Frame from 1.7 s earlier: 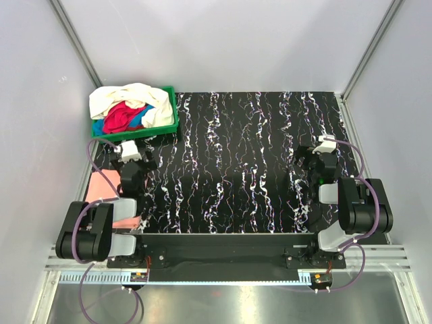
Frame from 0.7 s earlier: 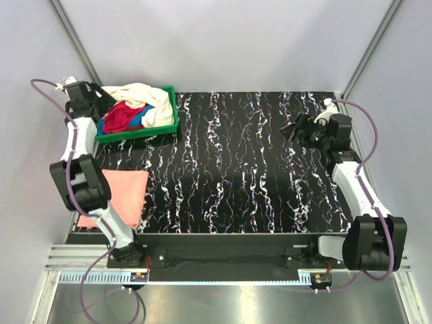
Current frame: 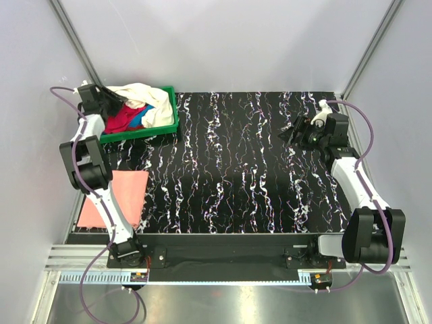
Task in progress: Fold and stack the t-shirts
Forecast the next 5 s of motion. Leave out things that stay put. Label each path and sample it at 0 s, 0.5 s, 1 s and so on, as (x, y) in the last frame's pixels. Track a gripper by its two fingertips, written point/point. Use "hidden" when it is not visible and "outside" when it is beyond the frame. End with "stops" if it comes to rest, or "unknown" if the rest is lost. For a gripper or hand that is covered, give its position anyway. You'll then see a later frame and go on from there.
cream t-shirt: (135, 103) (135, 103) (135, 103) (135, 102) (138, 99) (158, 90) (192, 106) (215, 140) (221, 162) stops
robot's left gripper: (122, 106)/(126, 99) (115, 94)/(120, 86) (116, 101)/(121, 92) (116, 97)/(120, 90) (122, 88)/(122, 88) (145, 41)/(145, 41) (173, 3)/(172, 1) (187, 175)/(204, 169) (177, 183)/(188, 180) (181, 182)/(193, 176) (188, 175)/(191, 172)
robot's right gripper: (279, 136)/(293, 139) (279, 136)/(292, 139) (277, 137)/(289, 141) (277, 138)/(289, 142) (278, 137)/(285, 139) (280, 132)/(286, 134) (282, 133)/(290, 137) (272, 154)/(281, 157) (229, 169)/(240, 168) (219, 179)/(228, 175) (222, 180)/(228, 177)

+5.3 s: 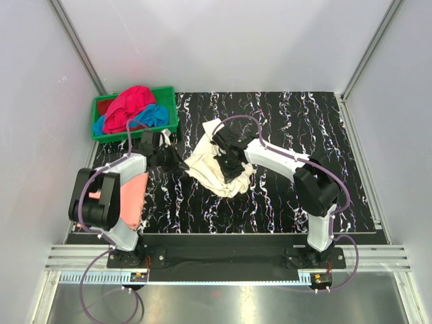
cream t-shirt: (219, 163) (210, 159) (231, 169) (237, 182) (247, 163) (252, 171) (252, 171) (253, 171) (252, 163) (247, 148) (245, 149)
robot's left gripper: (188, 168)/(188, 168) (174, 142)/(175, 142) (166, 119)/(166, 120) (159, 116)/(159, 117) (170, 127)/(176, 124) (180, 171)/(196, 170) (185, 206)/(199, 203) (185, 212)/(195, 209) (198, 198)/(198, 198) (175, 175)/(175, 175) (175, 181)/(175, 181)
robot's right gripper: (227, 182)/(227, 182) (252, 158)/(252, 158) (300, 151)/(300, 151) (323, 143)/(323, 143) (278, 86)/(278, 86) (276, 145)/(292, 146) (272, 193)/(281, 196) (275, 194)/(279, 197) (276, 174)/(280, 176) (268, 124)/(278, 127) (248, 195)/(261, 197)

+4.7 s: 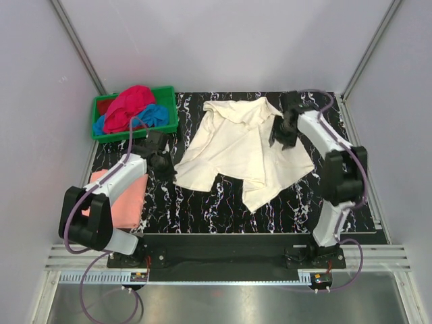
cream t-shirt: (246, 149) (244, 149) (243, 148) (243, 148) (243, 148) (243, 149) (243, 150) (243, 150) (242, 149) (240, 144) (239, 140)
robot's left gripper: (175, 179)/(175, 179) (174, 183)/(174, 183) (175, 185)/(175, 185) (175, 186)/(175, 186) (175, 185)/(175, 185) (174, 185)/(174, 185) (175, 186)/(175, 186) (175, 187)/(175, 187) (175, 187)/(175, 187) (174, 147)/(174, 147) (161, 83)/(161, 83)
robot's right gripper: (271, 145)/(281, 148) (246, 205)/(258, 206) (250, 214)/(261, 216) (252, 212)/(259, 215) (257, 211)/(257, 211) (256, 209)/(265, 212) (254, 213)/(262, 216) (251, 211)/(258, 215) (255, 212)/(255, 212) (300, 160)/(300, 160) (339, 136)/(339, 136)

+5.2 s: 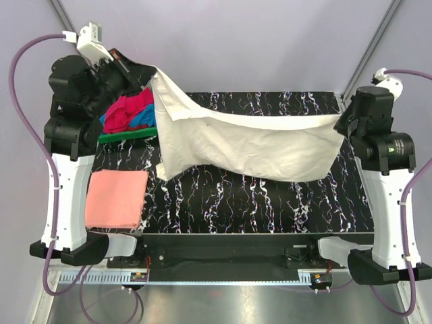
cream t-shirt: (238, 139) (234, 124) (208, 142) (235, 169) (259, 170) (263, 167) (263, 168) (263, 173) (263, 176) stops
robot's left gripper: (154, 67)/(154, 67) (117, 32)/(117, 32) outside (173, 19)/(173, 19) (214, 114)/(214, 114) (221, 88)/(221, 88) (221, 93)/(221, 93) (213, 118)/(213, 118) (210, 137)/(210, 137) (207, 148)/(207, 148) (203, 156)/(208, 153)
robot's right gripper: (345, 120)/(345, 120) (382, 87)/(382, 87) (422, 102)/(422, 102) (337, 114)/(337, 114) (349, 141)/(349, 141) (348, 134)/(348, 134) (346, 133)/(346, 133) (346, 137)/(346, 137) (345, 141)/(345, 141) (344, 143)/(344, 143) (341, 157)/(342, 158)

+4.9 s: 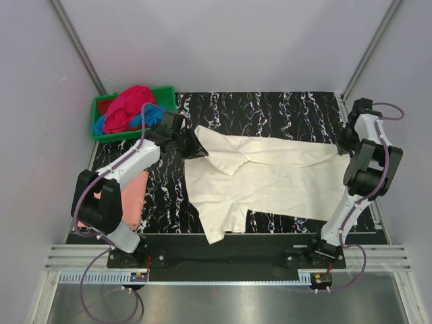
cream t-shirt: (263, 178) (263, 179) (263, 179) (263, 179) (263, 179) (263, 179) (263, 179) (263, 179) (264, 176) (262, 168) (261, 161)
robot's left gripper: (206, 154)/(207, 153) (191, 139)/(205, 137) (195, 137)/(203, 136) (197, 135)/(204, 134) (198, 137)/(205, 135) (196, 125)/(203, 122) (199, 125)/(203, 123) (201, 124)/(201, 124) (195, 127)/(195, 127) (195, 114)/(195, 114) (190, 105)/(194, 102)
robot's right gripper: (341, 154)/(341, 154) (340, 146)/(352, 153) (340, 139)/(348, 145) (340, 147)/(349, 152) (343, 147)/(353, 153) (345, 145)/(355, 150) (345, 147)/(351, 150) (347, 148)/(347, 148) (352, 149)/(352, 149) (351, 142)/(351, 142) (345, 129)/(346, 130)

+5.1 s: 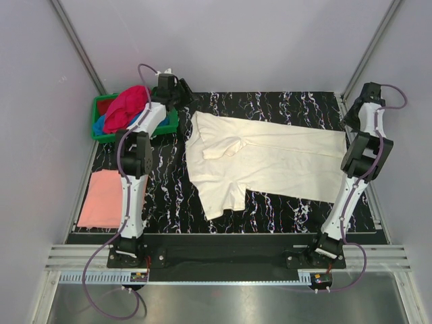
robot's left gripper: (188, 103)/(196, 98) (194, 124)/(203, 119) (198, 144)/(204, 141) (202, 150)/(209, 147) (202, 154)/(210, 151) (204, 156)/(210, 153) (204, 157)/(210, 154) (209, 150)/(209, 150) (211, 143)/(211, 143) (213, 129)/(213, 129) (221, 93)/(221, 93)
robot's right gripper: (345, 127)/(351, 131) (343, 144)/(352, 149) (336, 151)/(343, 157) (336, 153)/(343, 159) (337, 154)/(344, 161) (338, 153)/(344, 160) (338, 153)/(345, 160) (340, 155)/(343, 158) (341, 156)/(343, 159) (343, 152)/(343, 152) (346, 137)/(346, 137)

